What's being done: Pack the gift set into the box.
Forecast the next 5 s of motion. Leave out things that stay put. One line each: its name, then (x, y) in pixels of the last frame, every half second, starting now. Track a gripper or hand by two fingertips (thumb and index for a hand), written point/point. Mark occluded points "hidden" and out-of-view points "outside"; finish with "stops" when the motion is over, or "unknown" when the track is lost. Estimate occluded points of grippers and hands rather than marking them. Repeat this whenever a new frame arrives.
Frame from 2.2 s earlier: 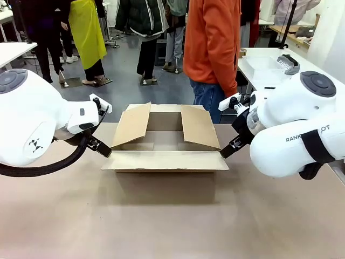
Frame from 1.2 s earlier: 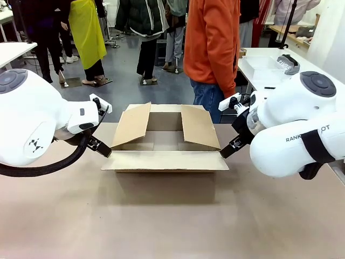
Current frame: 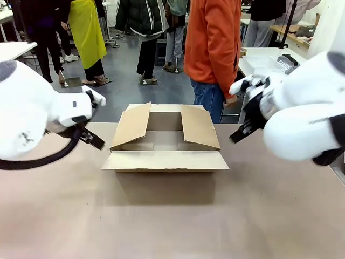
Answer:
grey zippered pouch: (288, 64) (288, 64) (288, 64) (289, 64) (289, 65) (292, 53) (268, 59) hidden hidden hidden hidden
hand on the left: (224, 105)/(229, 107) (224, 105)/(229, 107) (223, 105)/(227, 107) (221, 104)/(226, 107) (219, 104)/(224, 107) (219, 104)/(224, 107) (220, 104)/(225, 108) outside outside outside (207, 107)/(211, 111)
hand on the right: outside outside outside outside (288, 64)/(293, 59) (292, 52)/(298, 48) (264, 56)/(270, 54) (248, 56)/(255, 55) (250, 56)/(261, 59) outside outside
robot's left gripper: (102, 150)/(83, 138) (58, 98)/(38, 91) outside outside outside (26, 112)/(23, 119) (44, 109)/(38, 115) (77, 98)/(63, 105) (128, 87)/(105, 89) (128, 83)/(105, 86) (149, 103)/(124, 105)
robot's right gripper: (248, 129)/(230, 142) (312, 104)/(292, 108) outside outside outside (272, 111)/(257, 106) (241, 118)/(221, 122) (218, 109)/(194, 116) (214, 123)/(192, 127) stops

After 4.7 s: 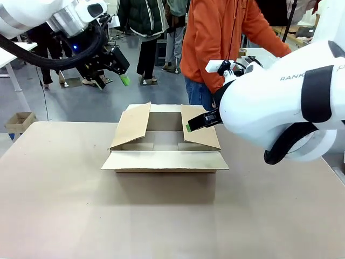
white digital clock: hidden hidden hidden hidden hidden hidden (277, 53) (271, 59) (266, 64) hidden hidden
hand on the right: outside (269, 54)/(275, 52) (262, 58)/(268, 59) outside outside outside (271, 52)/(282, 48) (268, 54)/(278, 52) (267, 58)/(275, 59) (271, 67)/(278, 67) outside
robot's left gripper: (129, 83)/(105, 86) (164, 120)/(139, 121) (163, 113)/(138, 114) (155, 120)/(131, 116) (150, 123)/(128, 117) (143, 119)/(120, 111) (127, 107)/(102, 101) (114, 107)/(88, 108) (106, 108)/(81, 114) (107, 112)/(85, 120) (108, 112)/(87, 120)

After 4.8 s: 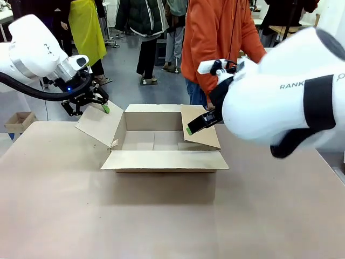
white plastic basket: hidden hidden hidden hidden hidden hidden hidden hidden (243, 59) (238, 65) (232, 71)
grey zippered pouch: hidden hidden hidden hidden hidden hidden hidden hidden (247, 55) (242, 61) (236, 66)
hand on the left: (206, 109)/(211, 112) (217, 108)/(222, 112) (215, 108)/(220, 111) (213, 108)/(218, 111) outside outside outside outside (238, 53)/(240, 60) (230, 58)/(234, 64) (222, 62)/(227, 68)
robot's right gripper: (212, 122)/(190, 130) (212, 107)/(190, 118) (200, 105)/(179, 118) (189, 116)/(167, 127) (196, 122)/(174, 133) (205, 119)/(184, 131) (219, 104)/(197, 115) (244, 108)/(219, 113) (255, 123)/(230, 121) (251, 119)/(226, 119) (251, 119)/(227, 119)

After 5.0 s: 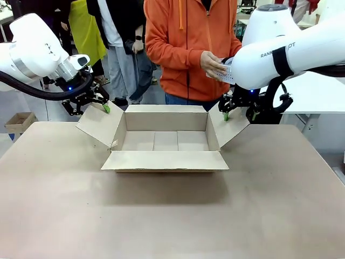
white plastic basket: (232, 71) (225, 68) (192, 66) (169, 106) (164, 132) (164, 137) stops
grey zippered pouch: (236, 66) (226, 63) (198, 62) (176, 98) (171, 127) (170, 133) stops
white digital clock: hidden (237, 70) (204, 70) (184, 109) (180, 139) (180, 145) stops
black pen with red tip: hidden hidden (174, 69) (149, 110) (143, 141) (143, 147) stops
hand on the left: (222, 62)/(227, 68) (200, 56)/(202, 66) (165, 50)/(159, 57) (139, 88)/(129, 95) (138, 121)/(123, 129) (147, 97)/(143, 104) outside outside outside (112, 109)/(118, 114) (135, 104)/(134, 115)
hand on the right: outside outside (225, 60)/(228, 71) (207, 95)/(211, 103) (202, 124)/(207, 130) (190, 93)/(190, 104) (197, 97)/(198, 105) (207, 111)/(210, 115) (211, 108)/(216, 113) (219, 97)/(228, 103) (201, 103)/(207, 113)
robot's left gripper: (108, 112)/(87, 120) (108, 112)/(87, 120) (108, 112)/(87, 120) (108, 112)/(87, 120) (108, 112)/(87, 120) (108, 112)/(87, 120) (104, 104)/(84, 115) (19, 91)/(25, 114) (14, 103)/(29, 128) (10, 100)/(24, 124) (10, 101)/(25, 126)
robot's right gripper: (251, 119)/(227, 119) (251, 119)/(227, 119) (251, 119)/(227, 119) (251, 119)/(227, 119) (251, 119)/(227, 119) (251, 119)/(227, 119) (254, 115)/(229, 113) (271, 106)/(247, 98) (271, 106)/(247, 98) (275, 106)/(254, 94) (289, 134)/(281, 113)

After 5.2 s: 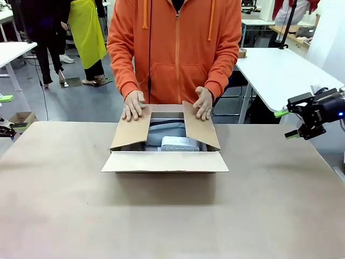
brown cardboard box: (165, 139) (165, 136) (165, 135) (167, 140) (169, 145) (170, 150) (166, 153) (163, 156) stops
hand on the left: (144, 101)/(141, 115) (133, 104)/(139, 115) (124, 107)/(136, 116) (127, 115)/(130, 126) (130, 122)/(124, 135) (133, 127)/(121, 140) (140, 121)/(126, 129) (145, 116)/(131, 121) stops
hand on the right: (194, 106)/(198, 117) (202, 105)/(198, 116) (206, 106)/(198, 115) (198, 111)/(196, 117) (190, 115)/(193, 118) (184, 120)/(193, 122) (189, 126)/(198, 135) (193, 130)/(203, 144) (193, 125)/(202, 138) (193, 120)/(201, 133) (193, 119)/(201, 132)
robot's left gripper: (10, 101)/(25, 126) (10, 101)/(25, 126) (10, 101)/(25, 126) (10, 101)/(25, 126) (10, 101)/(25, 126) (10, 101)/(25, 126) (10, 101)/(25, 126) (12, 101)/(26, 126) (96, 95)/(106, 106) (107, 105)/(117, 110) (131, 100)/(132, 92)
robot's right gripper: (285, 136)/(275, 116) (290, 134)/(282, 113) (290, 134)/(282, 113) (290, 134)/(282, 113) (290, 134)/(282, 113) (290, 134)/(282, 113) (290, 134)/(282, 113) (288, 133)/(280, 113) (226, 111)/(218, 104) (218, 112)/(213, 109) (190, 98)/(188, 107)

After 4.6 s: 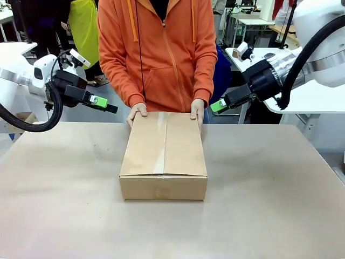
hand on the left: (146, 115)/(131, 123) (146, 115)/(131, 123) (146, 115)/(131, 124) (146, 115)/(132, 124) (146, 116)/(132, 124) (146, 116)/(132, 124) (144, 110)/(133, 116) outside (186, 114)/(191, 117) (197, 103)/(202, 106) (216, 76)/(218, 82)
hand on the right: (193, 119)/(201, 132) (193, 119)/(201, 132) (193, 118)/(201, 132) (192, 118)/(201, 129) (192, 118)/(201, 128) (192, 118)/(201, 128) (194, 113)/(199, 117) (208, 104)/(213, 107) (223, 71)/(228, 70) (236, 52)/(245, 49) (233, 58)/(243, 55)
robot's left gripper: (108, 104)/(118, 109) (137, 103)/(136, 92) (141, 111)/(141, 98) (147, 135)/(150, 121) (145, 143)/(147, 128) stops
robot's right gripper: (216, 112)/(212, 109) (185, 98)/(184, 108) (182, 102)/(182, 114) (173, 122)/(175, 138) (182, 126)/(184, 140) (185, 126)/(187, 140) stops

